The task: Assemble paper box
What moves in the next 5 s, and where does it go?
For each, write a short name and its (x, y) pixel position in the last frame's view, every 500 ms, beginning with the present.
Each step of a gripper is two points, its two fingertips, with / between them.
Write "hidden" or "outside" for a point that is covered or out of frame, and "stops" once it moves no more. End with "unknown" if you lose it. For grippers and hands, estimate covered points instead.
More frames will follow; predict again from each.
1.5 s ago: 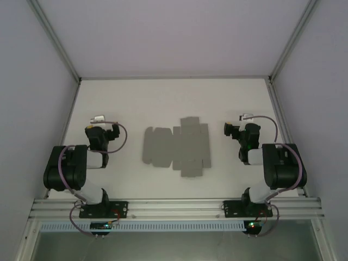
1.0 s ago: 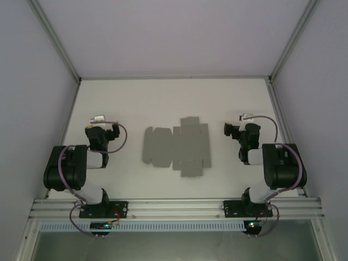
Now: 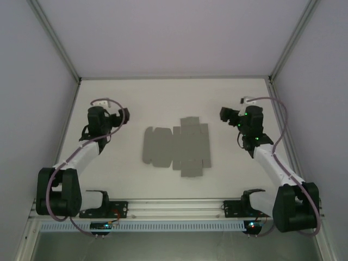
grey cardboard box: (178, 147) (178, 145) (178, 144) (178, 142) (176, 118) (176, 113) (172, 123) (165, 145) (166, 148) (166, 151) (163, 151)
robot's left gripper: (107, 113)/(125, 108) (142, 137)/(155, 133) (149, 142)/(157, 139) (156, 136)/(157, 136) (151, 112)/(152, 112) (149, 111)/(149, 111) (130, 126)/(142, 120) (135, 132)/(148, 128) (149, 111)/(162, 109) (154, 118)/(165, 117) (162, 120)/(169, 118)
robot's right gripper: (224, 107)/(239, 109) (191, 135)/(199, 135) (190, 137)/(198, 137) (190, 134)/(201, 135) (207, 117)/(217, 117) (209, 119)/(209, 119) (200, 123)/(200, 123) (187, 132)/(187, 132) (184, 127)/(184, 127) (181, 127)/(181, 127) (180, 128)/(180, 128)

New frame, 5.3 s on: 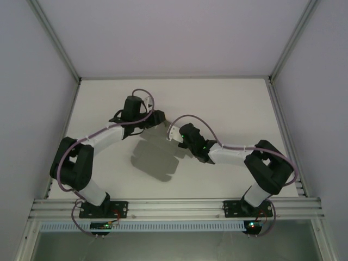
grey cardboard box: (161, 150) (162, 151) (163, 147) (165, 144) (166, 144) (169, 142) (169, 147) (168, 147) (170, 141) (173, 139) (174, 139)
robot's left gripper: (164, 117)/(167, 116) (157, 122)/(165, 119) (126, 137)/(139, 132) (142, 133)/(146, 131) (147, 128)/(147, 128) (153, 131)/(153, 131) (164, 139)/(164, 139) (165, 138)/(173, 144) (135, 120)/(153, 124) (121, 123)/(139, 119) (116, 121)/(133, 115)
robot's right gripper: (180, 129)/(180, 129) (180, 127)/(180, 127) (186, 125)/(186, 125) (186, 128)/(186, 128) (186, 128)/(186, 128) (192, 124)/(192, 124) (186, 128)/(186, 128) (185, 127)/(185, 127) (185, 121)/(185, 121) (177, 120)/(177, 120) (179, 124)/(179, 124)

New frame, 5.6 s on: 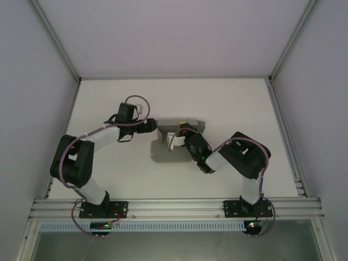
grey cardboard box: (176, 139) (178, 139) (178, 139) (177, 138) (175, 138) (174, 139) (173, 139) (173, 139) (172, 138) (170, 136) (168, 134)
robot's left gripper: (139, 125)/(155, 123) (142, 129)/(157, 127) (138, 133)/(152, 133) (153, 129)/(162, 131) (157, 124)/(163, 126) (159, 124)/(160, 124) (157, 124)/(158, 124) (149, 125)/(158, 125) (155, 124)/(160, 125) (158, 123)/(158, 123) (153, 123)/(153, 123)
robot's right gripper: (180, 123)/(180, 123) (182, 122)/(182, 122) (182, 122)/(182, 122) (182, 122)/(182, 122) (181, 122)/(181, 122) (179, 123)/(179, 123) (177, 124)/(177, 124) (179, 124)/(179, 124) (180, 124)/(180, 124) (180, 130)/(184, 119) (201, 110)/(221, 105)

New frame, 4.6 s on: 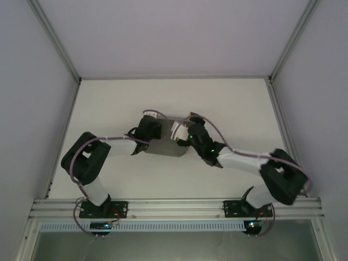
grey cardboard box: (170, 135) (167, 134) (162, 139) (159, 143) (161, 141) (163, 136) (162, 136) (163, 135) stops
robot's left gripper: (157, 123)/(157, 123) (152, 122)/(153, 122) (148, 125)/(149, 125) (146, 128)/(147, 128) (150, 126)/(150, 126) (153, 125)/(154, 125) (158, 120)/(158, 120) (151, 119)/(151, 119) (149, 122)/(149, 122) (146, 125)/(147, 125) (147, 122)/(147, 122)
robot's right gripper: (179, 132)/(188, 115) (198, 109)/(218, 106) (184, 120)/(202, 115) (178, 129)/(193, 118) (192, 122)/(206, 112) (185, 131)/(188, 128) (181, 131)/(182, 128) (191, 117)/(205, 110) (177, 121)/(191, 114) (171, 117)/(188, 110) (186, 124)/(205, 117)

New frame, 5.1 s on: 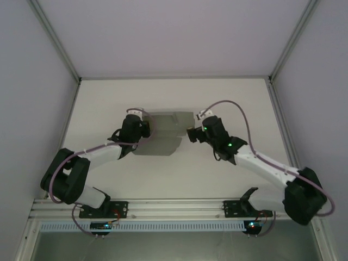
grey cardboard box: (163, 132) (163, 133) (163, 136) (162, 135) (162, 134) (162, 134) (160, 134) (157, 135) (157, 133) (164, 128) (168, 124)
robot's left gripper: (147, 121)/(147, 121) (149, 122)/(150, 122) (153, 124)/(153, 124) (154, 123)/(154, 123) (152, 122)/(152, 122) (149, 122)/(150, 122) (150, 121)/(151, 121) (149, 121)/(149, 121) (147, 119)/(147, 119) (150, 117)/(150, 117) (151, 116)/(151, 116)
robot's right gripper: (190, 128)/(209, 121) (190, 141)/(206, 134) (185, 134)/(200, 127) (175, 127)/(192, 120) (176, 124)/(194, 117) (203, 119)/(222, 114) (199, 128)/(211, 125) (178, 129)/(184, 124) (168, 129)/(175, 125) (180, 118)/(182, 118) (181, 113)/(182, 112)

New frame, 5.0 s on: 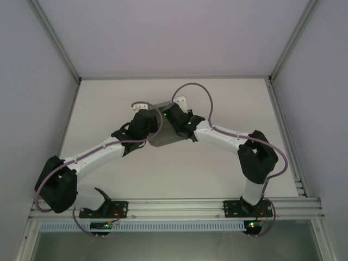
robot's left gripper: (150, 116)/(151, 116) (149, 118)/(149, 118) (149, 120)/(149, 120) (149, 118)/(150, 118) (153, 119)/(153, 119) (156, 115)/(156, 115) (156, 117)/(156, 117) (155, 116)/(156, 116) (160, 116)/(161, 116) (157, 117)/(157, 117) (154, 117)/(155, 117)
robot's right gripper: (181, 113)/(182, 112) (178, 114)/(180, 114) (174, 122)/(183, 118) (176, 116)/(183, 113) (180, 114)/(182, 113) (185, 108)/(186, 108) (182, 112)/(184, 112) (184, 109)/(185, 109) (190, 111)/(191, 111) (182, 112)/(192, 112) (185, 109)/(199, 105)

